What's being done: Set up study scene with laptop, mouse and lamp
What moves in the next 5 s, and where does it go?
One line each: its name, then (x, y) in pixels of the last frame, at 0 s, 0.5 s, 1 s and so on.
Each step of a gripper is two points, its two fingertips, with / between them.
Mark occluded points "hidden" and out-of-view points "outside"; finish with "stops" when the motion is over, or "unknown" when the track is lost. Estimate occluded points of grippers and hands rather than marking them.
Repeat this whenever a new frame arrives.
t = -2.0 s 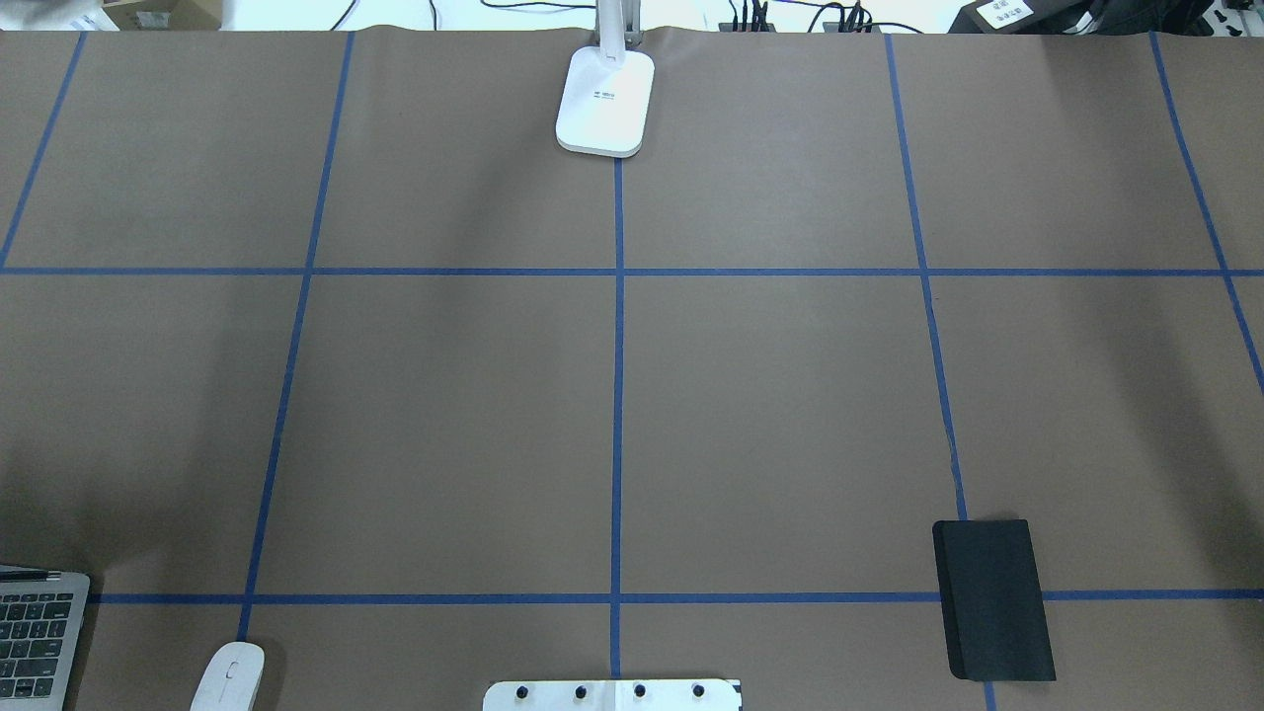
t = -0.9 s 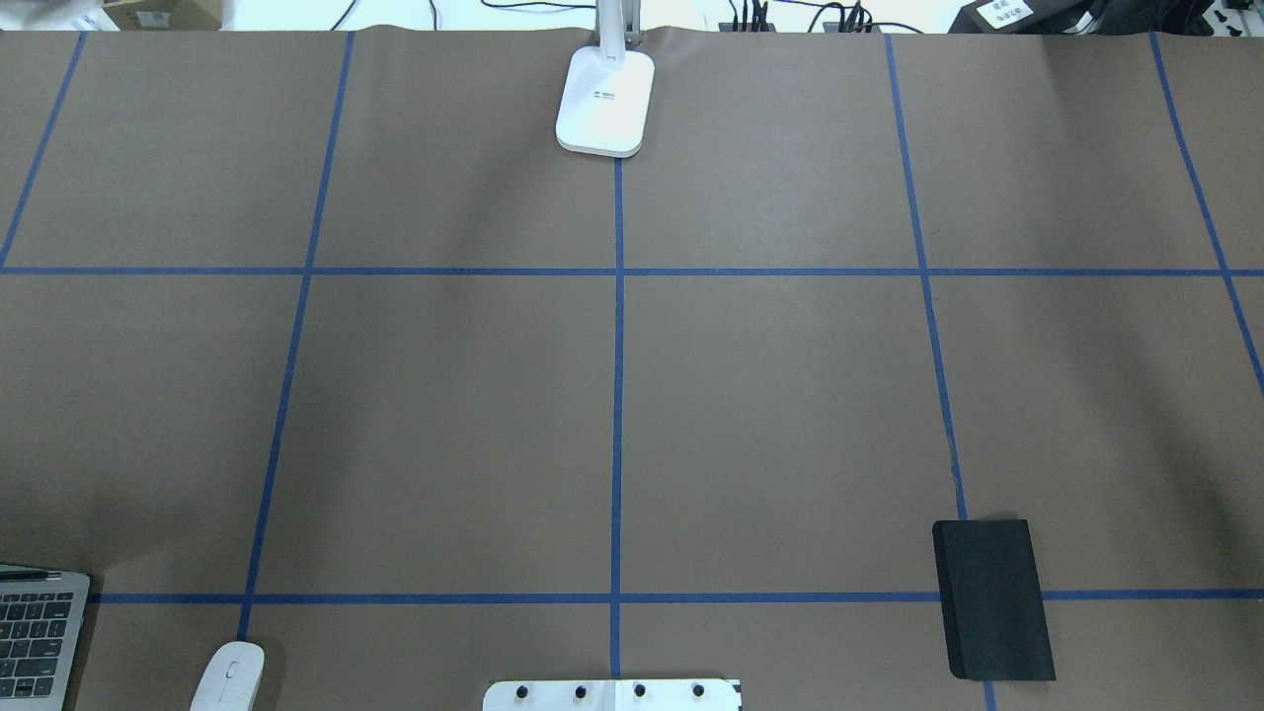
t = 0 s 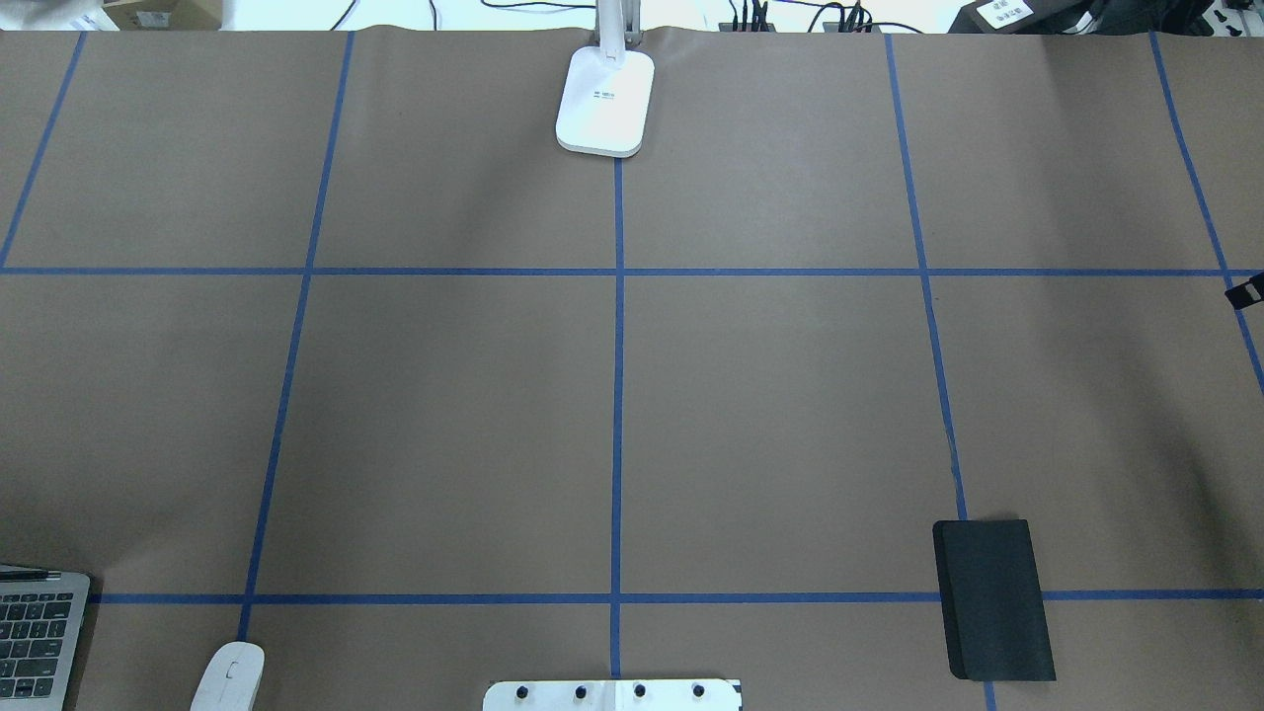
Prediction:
robot's right gripper: (1237, 298)/outside (1222, 308)/outside (1219, 305)/outside (1217, 302)/outside (1213, 297)/outside stops

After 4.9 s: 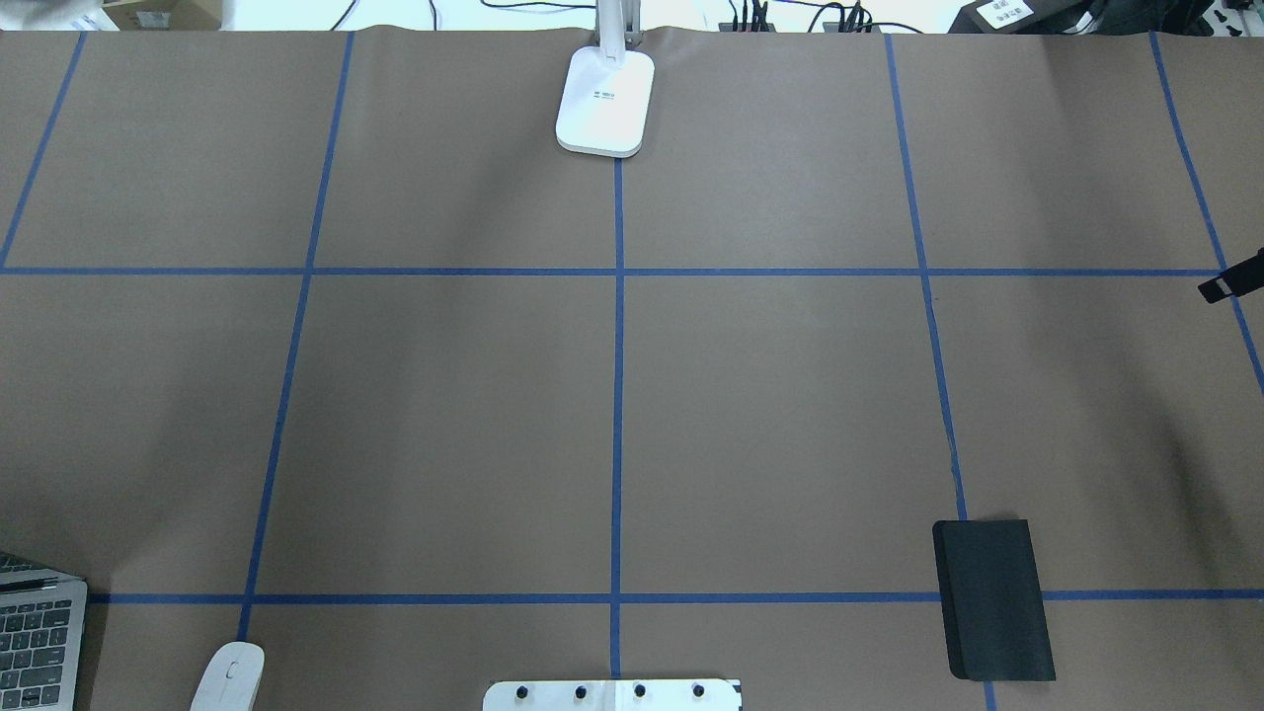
grey open laptop: (36, 636) (34, 629) (44, 583) (73, 515) (144, 403) (235, 324) (336, 285) (396, 257) (438, 256) (452, 259) (463, 247)
robot's left gripper: outside outside outside outside outside (137, 200)/(136, 205) (261, 163)/(260, 168) (350, 132)/(350, 137) (408, 138)/(408, 143) (434, 141)/(434, 146) (442, 141)/(441, 150)
robot's right gripper: (1211, 293)/outside (1211, 293)/outside (1207, 286)/outside (1196, 330)/(1255, 301) (1188, 380)/(1246, 354) (1192, 397)/(1251, 374) (1197, 409)/(1254, 387) stops

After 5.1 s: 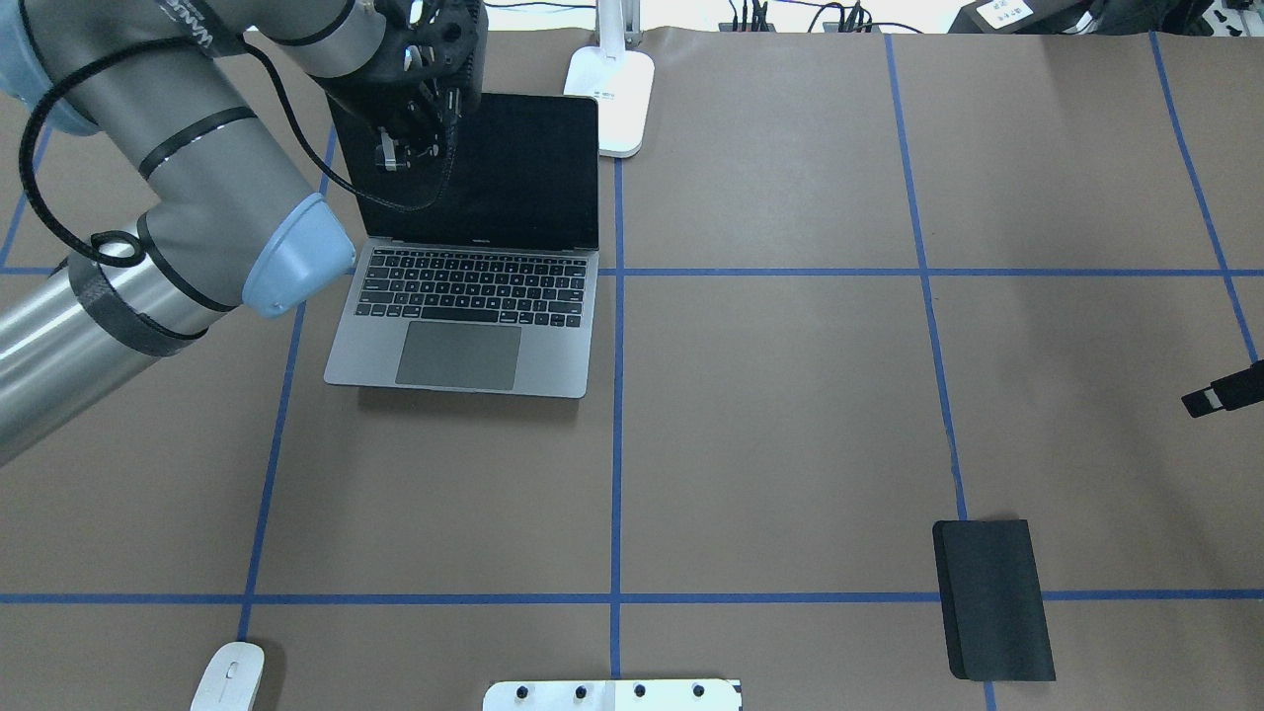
robot's left gripper: (443, 144)/(442, 155) (457, 140)/(453, 175) (389, 160)/(389, 218) (256, 244)/(304, 309) (255, 374)/(333, 401) (253, 429)/(332, 456) (237, 442)/(316, 470) (227, 445)/(307, 474) stops
robot's right gripper: (1192, 406)/(1250, 387) (1191, 407)/(1250, 388) (1131, 428)/(1193, 416) (1095, 463)/(1157, 454) (1043, 517)/(1104, 510) (1032, 539)/(1093, 538) (1020, 556)/(1074, 556) (1012, 565)/(1067, 566) (1013, 560)/(1068, 561) (1012, 571)/(1067, 573) (1012, 581)/(1060, 582)

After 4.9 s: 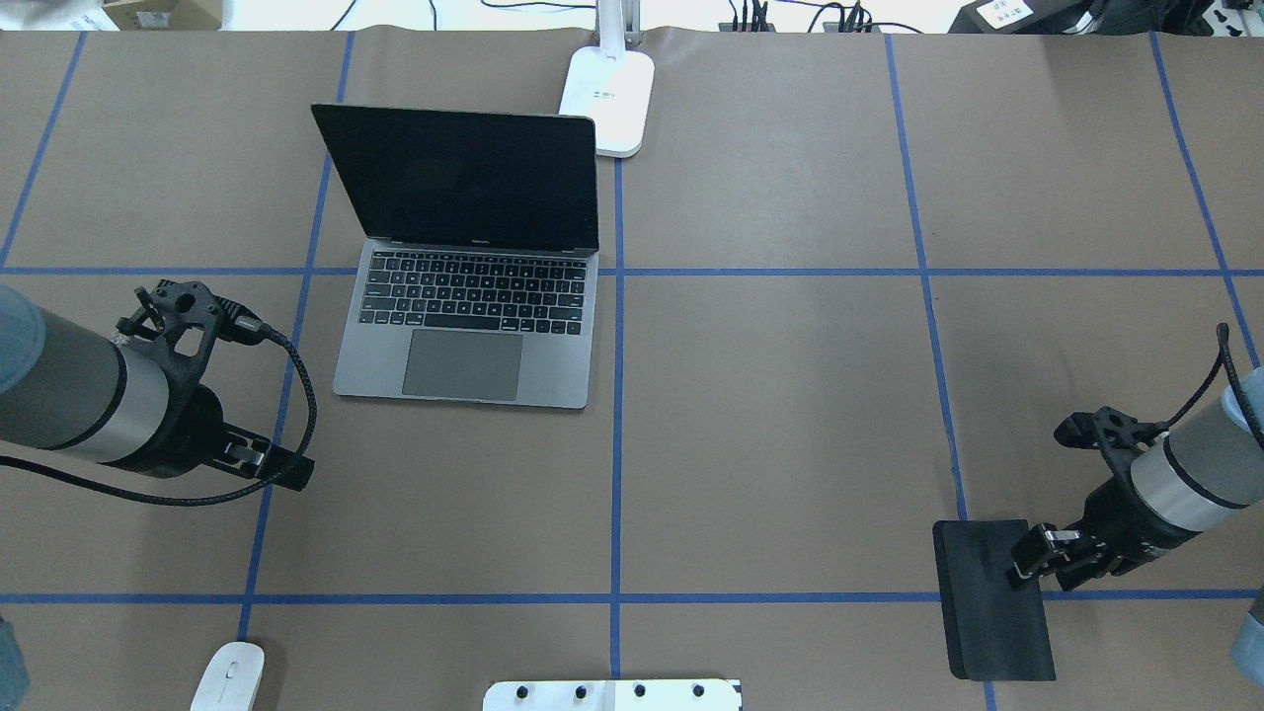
black mouse pad: (993, 600) (993, 600) (993, 600) (991, 602) (989, 602) (989, 598) (988, 565) (985, 504) (965, 430) (929, 354) (886, 290)
robot's left gripper: (225, 445)/(305, 474) (224, 445)/(304, 474) (218, 447)/(297, 477) (216, 447)/(295, 478) (216, 447)/(295, 478) (216, 447)/(295, 478) (213, 445)/(292, 476) (157, 465)/(240, 495) (102, 492)/(187, 517) (105, 512)/(195, 518) (150, 593)/(243, 589)
robot's right gripper: (1012, 579)/(1060, 580) (1010, 584)/(1057, 585) (1014, 588)/(1050, 588) (1014, 589)/(1046, 589) (1021, 591)/(1036, 591) (1024, 588)/(1029, 588) (1025, 557)/(1028, 557) (1021, 497)/(1024, 497) (998, 422)/(1001, 422) (945, 329)/(949, 328) (910, 273)/(915, 272)

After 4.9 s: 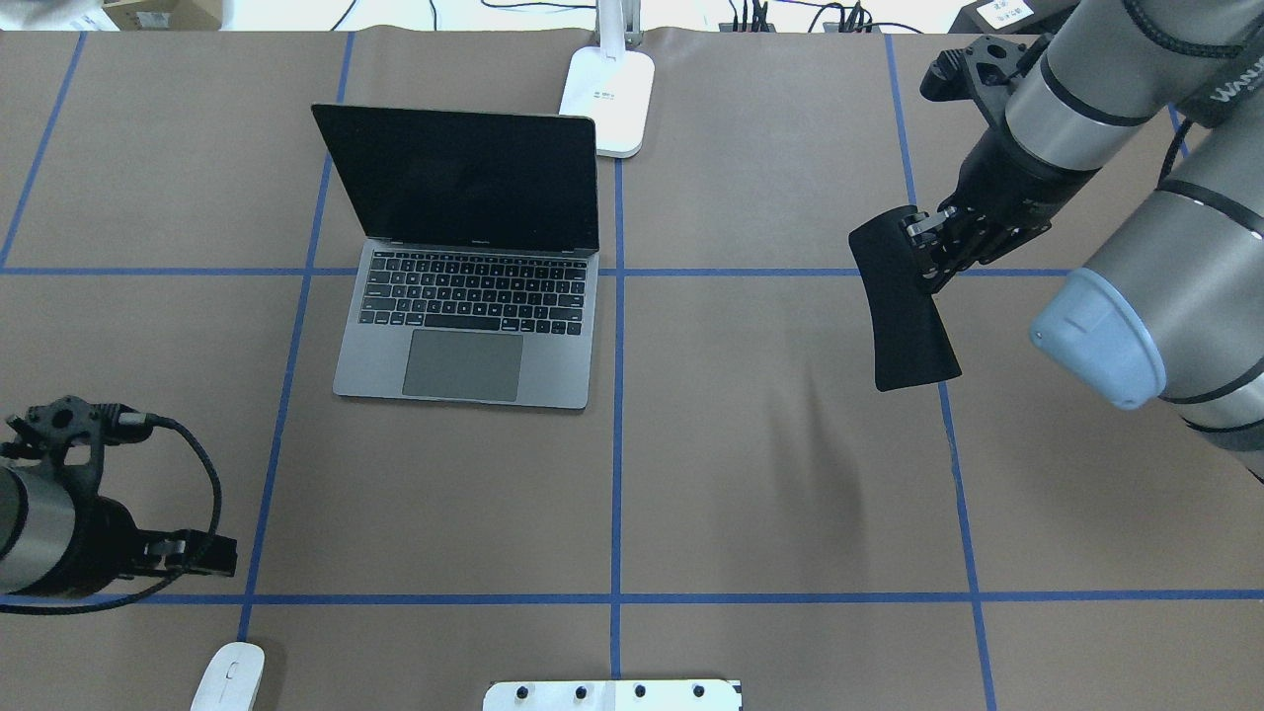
black mouse pad: (903, 300) (844, 264) (793, 232) (797, 239) (801, 247) (798, 263) (784, 292) (770, 321) (762, 338) stops
robot's left gripper: (136, 567)/(229, 564) (151, 628)/(243, 630) (139, 627)/(216, 635) (135, 630)/(210, 639) (139, 670)/(219, 684) (149, 696)/outside (169, 697)/outside (187, 696)/outside (199, 698)/outside (209, 696)/outside (224, 695)/(277, 707)
robot's right gripper: (919, 286)/(923, 285) (868, 239)/(872, 238) (799, 205)/(804, 204) (798, 204)/(803, 202) (806, 218)/(812, 216) (808, 231)/(816, 229) (785, 238)/(836, 222) (773, 234)/(858, 206) stops

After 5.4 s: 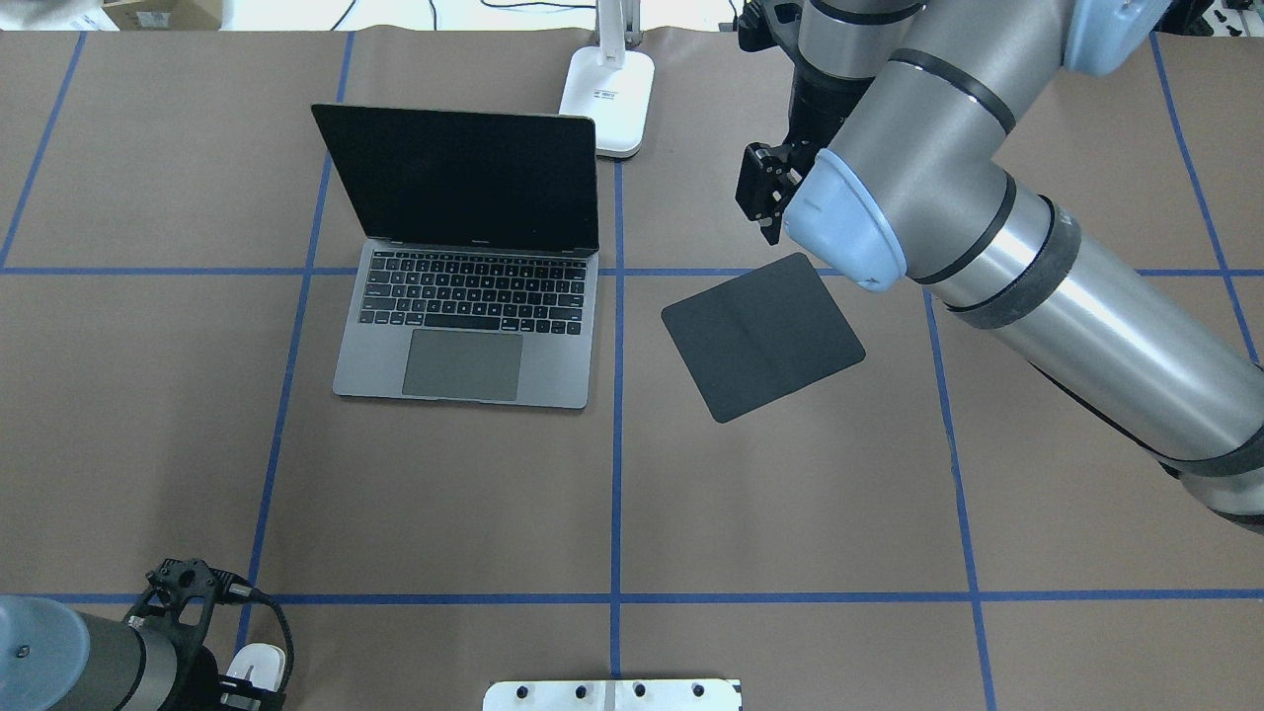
white computer mouse: (249, 685) (251, 680) (291, 641) (352, 586) (453, 501) (540, 432) (610, 388) (679, 344) (702, 335) stops
robot's left gripper: (228, 694)/(276, 706) (231, 688)/(280, 699) (237, 655)/(286, 664) (344, 579)/(395, 585) (424, 488)/(478, 492) (528, 407)/(581, 409) (612, 346)/(663, 345) (665, 326)/(714, 324) (678, 322)/(727, 320) (688, 324)/(739, 319) (683, 325)/(749, 318)
robot's right gripper: (774, 238)/(857, 208) (778, 246)/(861, 214) (791, 253)/(874, 220) (851, 245)/(929, 204) (904, 218)/(978, 172) (952, 190)/(1025, 146) (998, 172)/(1067, 131) (1027, 167)/(1095, 127) stops

